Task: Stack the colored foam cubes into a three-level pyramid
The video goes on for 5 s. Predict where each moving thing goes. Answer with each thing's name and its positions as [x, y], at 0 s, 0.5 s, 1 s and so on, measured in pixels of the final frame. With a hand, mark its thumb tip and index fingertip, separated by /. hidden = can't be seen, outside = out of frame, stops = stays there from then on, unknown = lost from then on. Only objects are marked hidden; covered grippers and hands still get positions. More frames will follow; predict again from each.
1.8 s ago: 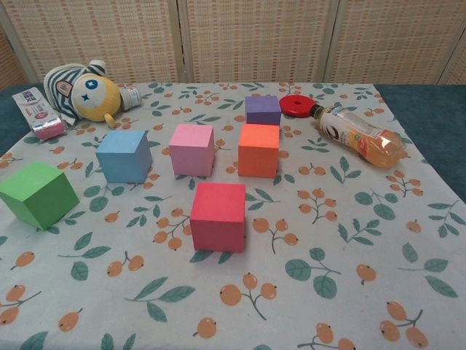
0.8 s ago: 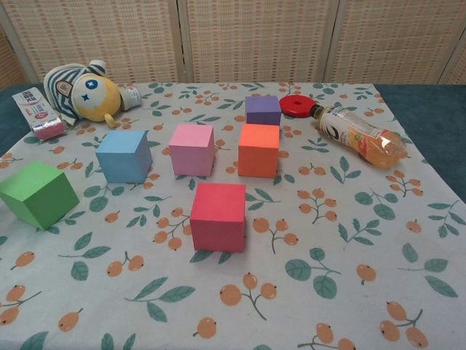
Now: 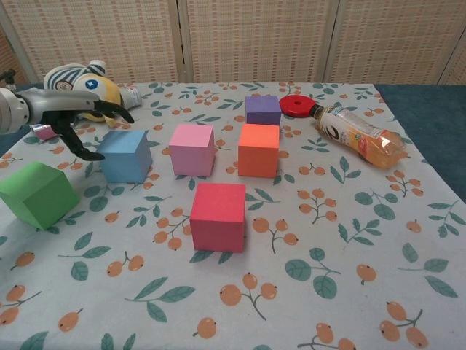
blue foam cube: [125, 156] [127, 152] [145, 139] [152, 145] [156, 150] stops
left robot hand: [103, 157]/[133, 122] [114, 155]/[133, 128] [134, 142]/[151, 115] [143, 148]/[159, 121] [149, 153]/[165, 126] [150, 155]/[167, 128] stops

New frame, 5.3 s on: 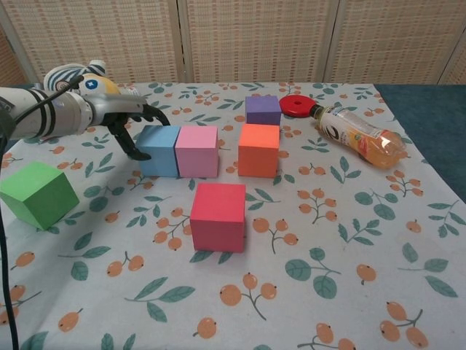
orange foam cube: [258, 150] [258, 150] [258, 150] [258, 150] [258, 150] [258, 150] [251, 148] [243, 148] [237, 151] stops
left robot hand: [150, 157]/[169, 125] [119, 137]/[139, 106] [57, 114]/[79, 82] [28, 116]/[52, 84] [17, 125]/[46, 93] [14, 129]/[43, 97] [10, 130]/[40, 98] [11, 132]/[42, 99] [14, 134]/[45, 101] stops
right robot hand: outside outside [420, 117]/[402, 71] [329, 148]/[303, 107] [277, 157]/[262, 123] [267, 161]/[255, 125] [257, 157]/[246, 122] [249, 158]/[237, 123] [242, 161]/[231, 126] [238, 162]/[227, 127] [237, 162]/[225, 126]

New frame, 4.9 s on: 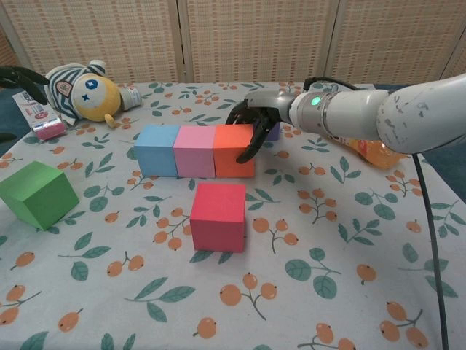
green foam cube: [39, 195] [39, 195] [39, 195] [39, 195] [39, 195] [39, 195] [39, 195] [39, 195] [39, 195] [58, 167] [99, 92]
left robot hand: [16, 136]/[46, 104] [15, 137]/[46, 103] [15, 135]/[46, 100] [17, 134]/[48, 99] [15, 133]/[45, 99] [9, 136]/[39, 102] [5, 164]/[38, 132] [2, 194]/[45, 149] [13, 206]/[62, 163] [40, 176]/[71, 136] [87, 98]/[103, 62]
right robot hand: [237, 161]/[226, 125] [239, 162]/[227, 120] [252, 149]/[239, 101] [277, 131]/[257, 77] [261, 148]/[241, 93] [253, 149]/[232, 95] [318, 112]/[297, 48] [438, 81]/[435, 1] outside outside outside

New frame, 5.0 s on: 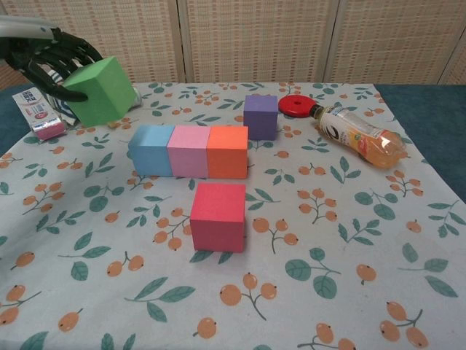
green foam cube: [99, 92] [145, 103] [159, 114] [164, 114] [164, 116] stops
left robot hand: [87, 98]/[103, 62] [138, 107]/[153, 75] [154, 119]/[168, 87] [160, 119]/[173, 87] [161, 121]/[173, 89] [162, 124]/[174, 92] [163, 124]/[175, 92] [164, 125]/[175, 91] [164, 128]/[178, 88] [146, 102]/[162, 61] [85, 96]/[102, 63]

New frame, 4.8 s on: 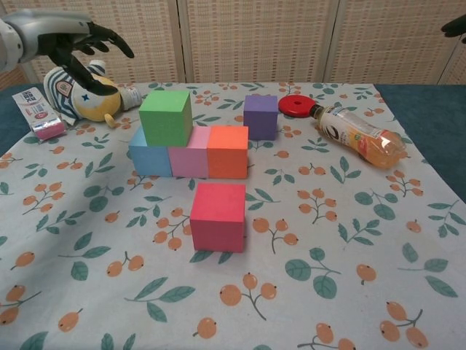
purple foam cube: [261, 117] [261, 117] [261, 117] [261, 117] [262, 117] [268, 120] [269, 139] [269, 139] [272, 130] [277, 105] [265, 92]
left robot hand: [117, 90]/[133, 57] [37, 104]/[56, 73] [7, 114]/[26, 83] [0, 120]/[19, 90] [0, 128]/[23, 97] [1, 136]/[28, 102] [0, 134]/[28, 101] [0, 135]/[22, 102] [0, 134]/[16, 102] [0, 130]/[9, 97] [0, 134]/[4, 100]
right robot hand: [465, 84]/[445, 34] [354, 101]/[334, 52] [299, 117]/[282, 75] [276, 126]/[261, 91] [277, 131]/[258, 98] [296, 140]/[267, 104] [327, 131]/[293, 85] [302, 141]/[273, 103] [287, 138]/[264, 105] [292, 112]/[273, 78] [279, 100]/[264, 64]

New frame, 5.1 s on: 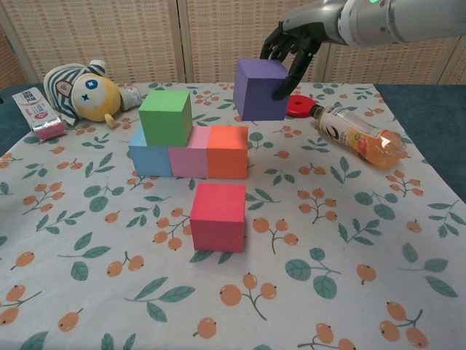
purple foam cube: [261, 90] [233, 105] [219, 112] [213, 118] [216, 117] [216, 117] [216, 114] [214, 115] [210, 115] [208, 116] [207, 117]
right robot hand: [275, 98]/[261, 61] [242, 113]/[232, 78] [227, 119]/[219, 83] [221, 126]/[215, 90] [224, 122]/[215, 78] [225, 121]/[214, 88] [226, 119]/[216, 86] [223, 121]/[216, 87] [219, 122]/[214, 88] [216, 123]/[212, 89] [215, 124]/[211, 90]

